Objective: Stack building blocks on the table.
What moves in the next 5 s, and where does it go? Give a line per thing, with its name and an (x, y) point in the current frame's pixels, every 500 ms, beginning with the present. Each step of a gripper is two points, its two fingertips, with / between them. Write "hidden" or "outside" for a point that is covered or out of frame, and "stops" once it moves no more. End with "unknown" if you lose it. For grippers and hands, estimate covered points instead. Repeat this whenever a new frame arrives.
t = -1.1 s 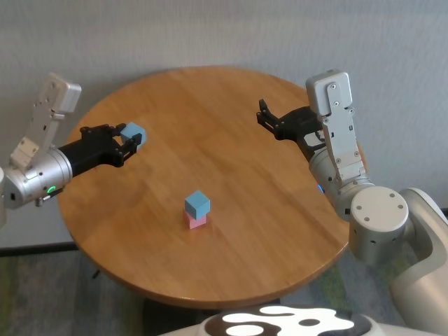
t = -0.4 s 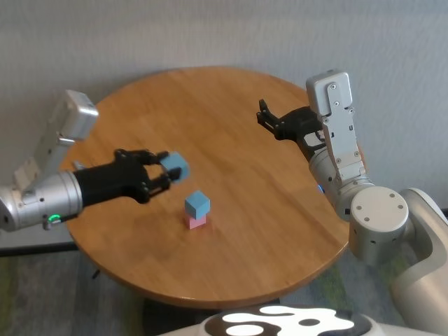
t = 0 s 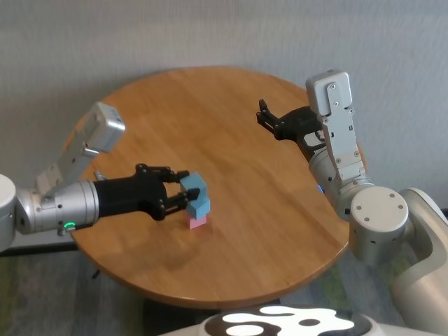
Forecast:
left gripper: (186, 174)/(197, 192) (187, 180)/(197, 198) (189, 179)/(198, 197) (189, 177)/(198, 195) (188, 174)/(197, 192) (188, 174)/(198, 193) (185, 172)/(200, 198) (165, 145)/(188, 170) (140, 113)/(172, 133) (120, 103)/(156, 120) (105, 99)/(144, 113)
right gripper: (262, 104)/(312, 90) (262, 104)/(312, 90) (262, 104)/(312, 90) (262, 104)/(312, 90) (262, 104)/(312, 90) (262, 104)/(312, 90) (262, 104)/(312, 90) (256, 106)/(304, 92) (248, 109)/(295, 93) (247, 124)/(293, 103) (248, 137)/(293, 112)

